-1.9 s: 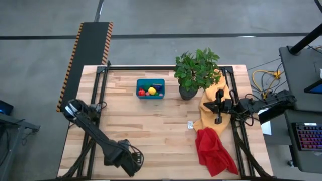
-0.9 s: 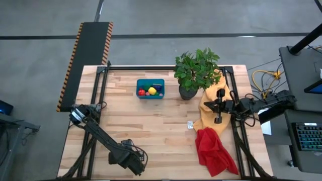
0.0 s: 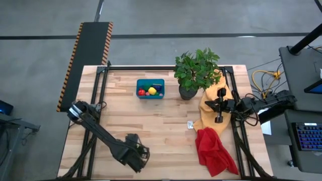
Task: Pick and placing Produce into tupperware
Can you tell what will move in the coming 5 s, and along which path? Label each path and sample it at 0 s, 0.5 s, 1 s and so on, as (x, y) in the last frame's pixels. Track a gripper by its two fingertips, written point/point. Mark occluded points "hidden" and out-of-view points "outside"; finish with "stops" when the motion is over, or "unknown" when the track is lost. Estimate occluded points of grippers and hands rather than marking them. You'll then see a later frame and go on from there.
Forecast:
green toy cabbage: (141, 149) (148, 113) (153, 90) (155, 85) (156, 84) (156, 85) (158, 88) stops
robot's left gripper: (135, 149)/(141, 150) (144, 115)/(150, 118) (158, 83)/(162, 88) (154, 78)/(158, 82) (155, 79)/(158, 85) (156, 80)/(158, 87) (157, 78)/(158, 87) (166, 83)/(164, 93) (150, 88)/(151, 91) (129, 95)/(129, 95) (121, 99)/(121, 99)

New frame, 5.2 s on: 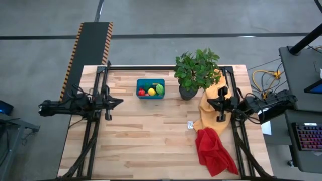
robot's left gripper: (123, 100)/(123, 100) (126, 102)/(126, 102) (126, 101)/(126, 101) (126, 101)/(126, 101) (126, 101)/(126, 101) (127, 102)/(127, 102) (127, 106)/(127, 106) stops
robot's right gripper: (207, 100)/(207, 100) (205, 102)/(205, 102) (202, 112)/(202, 112) (199, 106)/(199, 106) (200, 109)/(200, 109) (204, 109)/(204, 109) stops

